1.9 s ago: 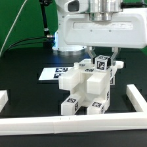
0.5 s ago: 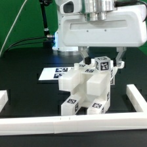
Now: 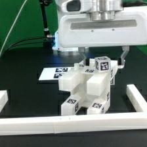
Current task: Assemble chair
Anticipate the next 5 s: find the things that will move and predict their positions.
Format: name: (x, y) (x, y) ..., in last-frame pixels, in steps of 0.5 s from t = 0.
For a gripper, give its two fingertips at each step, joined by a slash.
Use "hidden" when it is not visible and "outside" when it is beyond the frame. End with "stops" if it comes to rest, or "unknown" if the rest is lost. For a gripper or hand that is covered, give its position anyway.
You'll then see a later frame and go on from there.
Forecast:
white toy chair: (90, 84) (90, 84) (92, 85) (90, 85) (87, 85) (86, 85) (87, 85) (87, 85) (87, 85) (84, 85) (80, 85)
white tagged cube nut: (103, 64) (104, 65) (104, 65) (103, 65) (100, 66) (99, 66) (100, 66) (100, 66) (100, 66) (95, 66) (89, 67)
robot gripper: (86, 66)/(120, 66) (94, 65)/(113, 66) (96, 65)/(111, 68) (96, 64)/(105, 69) (95, 64)/(99, 70) (96, 63)/(97, 70) (95, 63)/(99, 71) (91, 66)/(106, 70) (87, 69)/(113, 70) (84, 69)/(107, 71) (82, 69)/(99, 72)

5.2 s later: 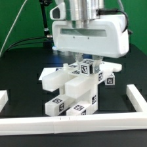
white toy chair: (78, 85) (74, 85) (74, 85) (74, 85) (74, 85) (74, 85) (74, 85) (70, 85) (62, 86) (54, 87) (50, 88)
white tagged cube nut: (87, 67) (84, 68) (84, 68) (85, 68) (85, 68) (85, 68) (85, 67) (75, 68) (59, 70) (50, 72) (45, 72)
robot gripper: (81, 69)/(95, 73) (79, 69)/(90, 74) (81, 69)/(88, 74) (82, 68)/(89, 76) (79, 68)/(94, 76) (73, 69)/(100, 73) (75, 69)/(96, 73) (68, 70)/(83, 74) (55, 71)/(67, 75) (48, 72)/(55, 78) (47, 72)/(46, 80)

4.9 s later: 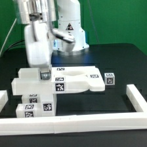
white toy chair: (50, 88) (50, 88) (50, 88) (51, 88) (50, 88) (47, 88) (47, 88) (47, 88) (47, 88) (47, 88) (45, 89)
white tagged cube nut: (45, 72) (45, 73) (45, 73) (46, 73) (44, 73) (41, 73) (41, 73) (41, 73) (41, 73) (41, 74) (39, 74)
robot gripper: (46, 73)/(45, 80) (47, 70)/(48, 82) (37, 72)/(55, 79) (36, 73)/(57, 77) (39, 73)/(54, 77) (38, 73)/(48, 80) (39, 73)/(48, 82) (32, 74)/(54, 79) (24, 75)/(59, 74) (31, 75)/(51, 76) (29, 75)/(47, 78)

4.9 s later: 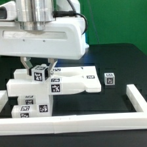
white toy chair: (46, 89) (43, 90) (42, 90) (42, 90) (42, 91) (42, 91) (42, 91) (41, 91) (41, 91) (39, 92) (37, 94)
white tagged cube nut: (39, 74) (35, 75) (35, 75) (36, 75) (36, 75) (36, 75) (36, 75) (36, 76) (36, 76) (29, 77) (23, 79)
robot gripper: (30, 75)/(49, 77) (28, 76)/(43, 80) (25, 75)/(46, 79) (23, 74)/(49, 78) (21, 73)/(51, 77) (20, 75)/(52, 75) (19, 77)/(53, 73) (21, 77)/(50, 72) (25, 76)/(45, 72) (20, 76)/(39, 75) (16, 75)/(34, 77)

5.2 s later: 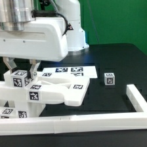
white toy chair: (36, 95) (39, 95) (43, 96) (46, 97) (49, 97) stops
white tagged cube nut: (20, 79) (17, 80) (15, 80) (19, 79) (24, 78) stops
robot gripper: (14, 75)/(32, 79) (15, 74)/(28, 79) (16, 73)/(25, 80) (21, 73)/(29, 81) (24, 73)/(30, 82) (33, 61)/(43, 71) (50, 53)/(62, 63) (70, 48)/(85, 56) (78, 48)/(100, 55) (92, 49)/(121, 53) (92, 52)/(124, 52)

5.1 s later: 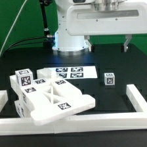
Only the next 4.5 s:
white tagged cube nut: (110, 79) (110, 79) (110, 79) (110, 79) (109, 79) (107, 77) (102, 65) (87, 50) (74, 38) (60, 41)
robot gripper: (91, 52)/(124, 52) (97, 55)/(127, 53) (98, 66)/(125, 64) (97, 78)/(122, 77) (100, 81)/(117, 80) (101, 79)/(115, 79) (95, 68)/(110, 67) (80, 53)/(96, 51) (66, 41)/(83, 38) (53, 43)/(70, 41)

